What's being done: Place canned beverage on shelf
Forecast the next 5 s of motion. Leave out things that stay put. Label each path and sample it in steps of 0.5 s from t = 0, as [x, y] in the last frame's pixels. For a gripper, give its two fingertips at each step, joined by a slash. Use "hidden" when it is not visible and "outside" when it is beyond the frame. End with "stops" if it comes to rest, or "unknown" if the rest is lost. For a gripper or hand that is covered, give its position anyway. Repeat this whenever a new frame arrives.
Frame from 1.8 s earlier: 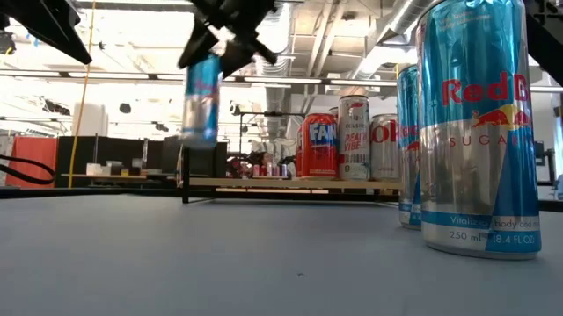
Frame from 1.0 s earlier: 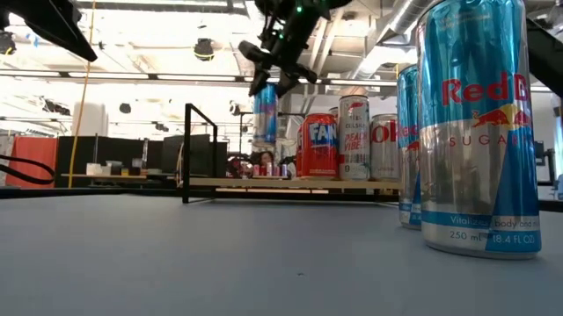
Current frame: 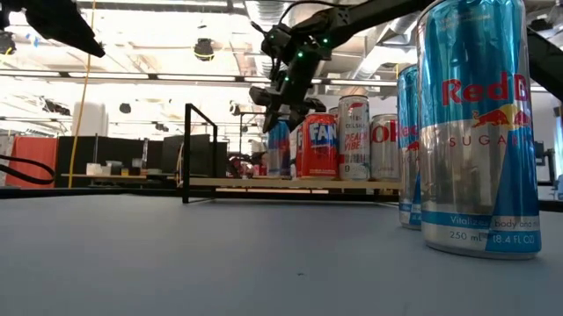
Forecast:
robot's right gripper: [268, 127]/[282, 129] [269, 133]/[284, 135] [271, 134]/[287, 136] [272, 136]/[289, 137] [271, 125]/[290, 127] [272, 115]/[290, 118] [331, 24]/[345, 37] outside outside/[431, 6] [412, 33]/[427, 55] [413, 42]/[441, 56]

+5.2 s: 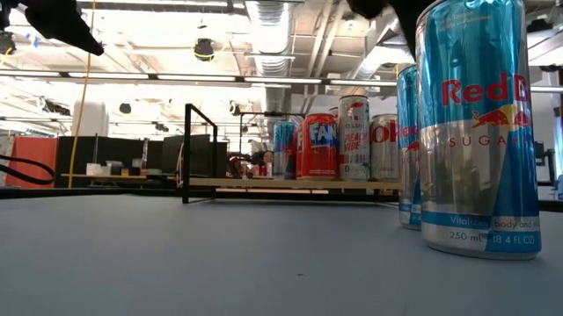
blue and silver Red Bull can: [431, 147] [435, 147] [435, 147] [436, 146] [438, 145] [429, 147] [429, 147] [429, 145] [400, 114] [331, 69] [280, 79]
robot's left gripper: [104, 48]/[88, 26] [105, 48]/[89, 26] [105, 48]/[90, 25] [105, 48]/[89, 26] [105, 48]/[89, 26] [106, 47]/[91, 25] [107, 47]/[94, 25] [108, 47]/[95, 25] [108, 47]/[95, 24] [107, 47]/[96, 24] [108, 47]/[100, 22]
robot's right gripper: [423, 62]/[448, 71] [415, 48]/[443, 60] [408, 49]/[440, 62] [414, 74]/[448, 83] [418, 66]/[451, 81] [418, 66]/[449, 80] [420, 82]/[448, 96] [427, 88]/[446, 97] [423, 61]/[430, 71] [331, 15]/[338, 29] [285, 44]/[292, 51]

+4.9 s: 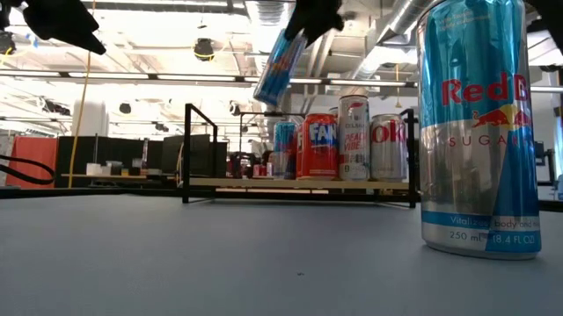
blue and silver Red Bull can: [281, 68] [277, 127] [285, 144] [289, 146] stops
robot's left gripper: [107, 47]/[98, 23] [113, 46]/[111, 22] [121, 54]/[126, 35] [123, 57]/[130, 39] [123, 57]/[130, 40] [124, 56]/[130, 40] [124, 56]/[131, 39] [125, 55]/[132, 39] [124, 56]/[132, 39] [124, 56]/[131, 40] [121, 59]/[126, 42]
robot's right gripper: [292, 34]/[299, 42] [280, 100]/[285, 102] [290, 115]/[294, 116] [292, 114]/[295, 117] [288, 114]/[293, 117] [287, 88]/[293, 90] [329, 15]/[336, 30] [294, 90]/[299, 89] [294, 113]/[294, 113] [296, 97]/[296, 97] outside

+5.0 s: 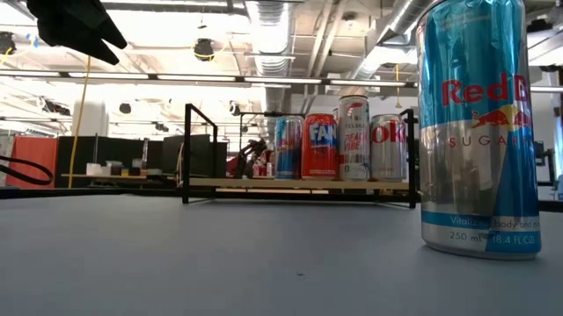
robot's right gripper: outside outside outside outside/[425, 2] outside/[449, 38] outside/[424, 15] outside/[431, 14] outside/[442, 0] outside/[441, 40] outside/[435, 54] outside/[429, 56]

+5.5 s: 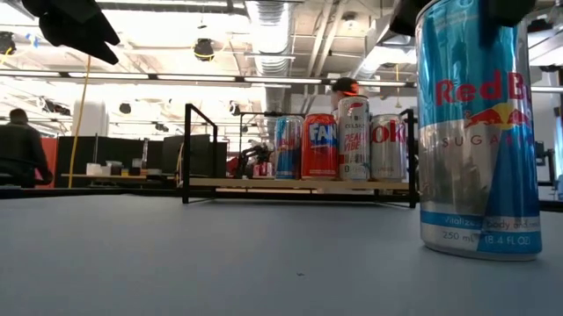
blue and silver Red Bull can: [476, 126] [477, 126] [475, 126] [413, 82] [333, 68] [281, 90] [284, 112] [289, 122] [290, 141] stops
robot's left gripper: [120, 59]/[119, 39] [119, 59]/[119, 40] [119, 59]/[119, 40] [119, 59]/[119, 40] [119, 59]/[119, 40] [120, 58]/[122, 39] [121, 59]/[125, 38] [123, 61]/[129, 42] [126, 64]/[134, 48] stops
robot's right gripper: [511, 27]/[441, 88] [510, 36]/[446, 90] [495, 45]/[451, 83] [456, 26]/[426, 59] [331, 21]/[325, 41] [283, 57]/[286, 67] [277, 88]/[281, 94] [287, 97]/[291, 103] [289, 122]/[292, 125] [285, 117]/[289, 122] [279, 78]/[282, 84]

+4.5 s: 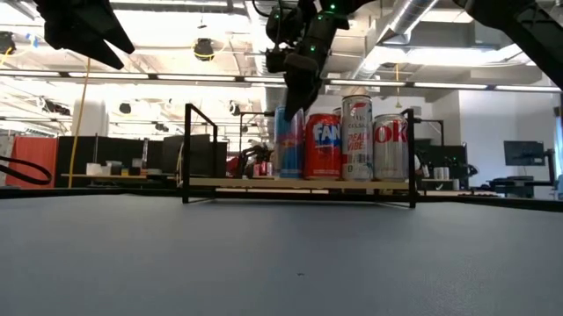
robot's left gripper: [126, 64]/[134, 48] [126, 64]/[134, 48] [132, 58]/[137, 39] [143, 21]/outside outside outside outside outside outside outside [125, 22]/outside
robot's right gripper: [285, 117]/[289, 122] [279, 78]/[282, 84] [328, 8]/[333, 20] outside [407, 26]/[419, 41] [390, 19]/[397, 38] outside outside outside [454, 8]/[462, 29] [452, 41]/[462, 62]

